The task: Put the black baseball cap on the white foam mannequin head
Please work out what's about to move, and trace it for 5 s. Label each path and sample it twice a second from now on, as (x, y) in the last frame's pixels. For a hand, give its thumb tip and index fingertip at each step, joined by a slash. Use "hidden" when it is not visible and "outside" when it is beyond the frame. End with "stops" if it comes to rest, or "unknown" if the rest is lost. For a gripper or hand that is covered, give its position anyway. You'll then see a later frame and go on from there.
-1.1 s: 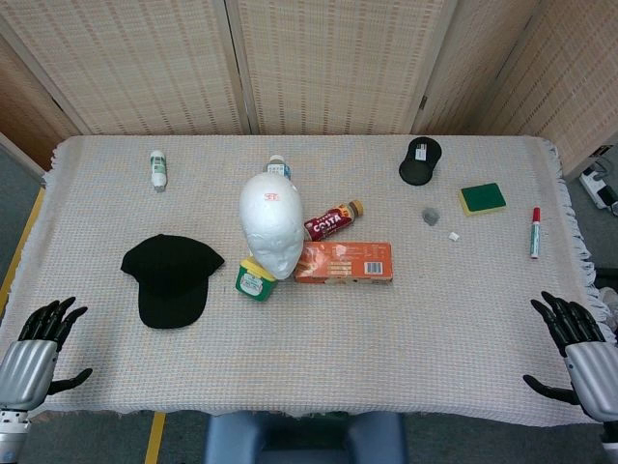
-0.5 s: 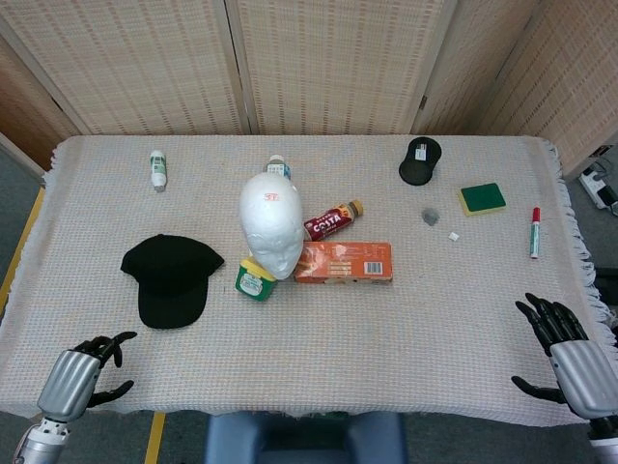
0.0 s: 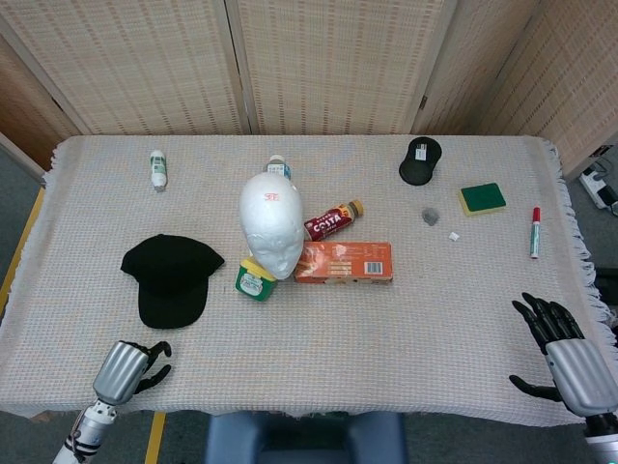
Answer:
large black baseball cap: (172, 277) (172, 277) (172, 277) (172, 276) (172, 274) (170, 265) (162, 249) (153, 188) (182, 148) (237, 157) (269, 215)
left robot hand: (169, 366)/(169, 353) (180, 340)/(187, 319) (174, 336)/(183, 316) (166, 327)/(172, 308) (158, 318)/(163, 299) (150, 305)/(151, 287) (141, 283)/(136, 269) (138, 231)/(128, 218) (165, 191)/(154, 180) (216, 201)/(210, 189) (253, 269)/(258, 257)
right robot hand: (510, 377)/(513, 302) (512, 377)/(515, 302) (511, 383)/(512, 305) (506, 391)/(502, 314) (502, 395)/(494, 318) (500, 398)/(490, 321) (498, 402)/(488, 324) (501, 406)/(490, 327) (503, 402)/(493, 323) (510, 395)/(504, 315) (521, 396)/(519, 314)

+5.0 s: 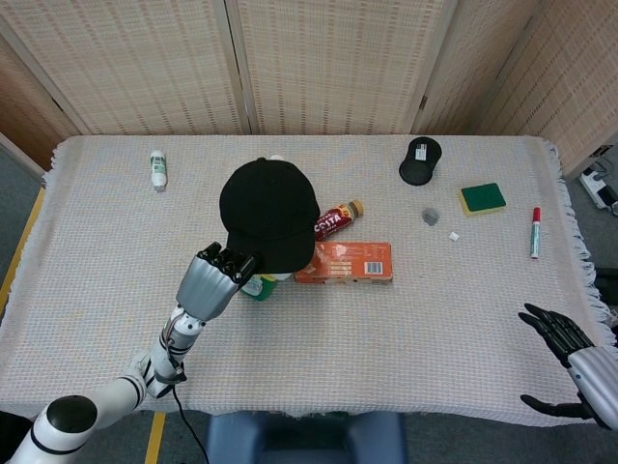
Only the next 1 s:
large black baseball cap: (269, 215) (273, 231) (274, 233)
left robot hand: (253, 269)/(258, 257) (253, 287)/(263, 258) (186, 307)/(184, 256)

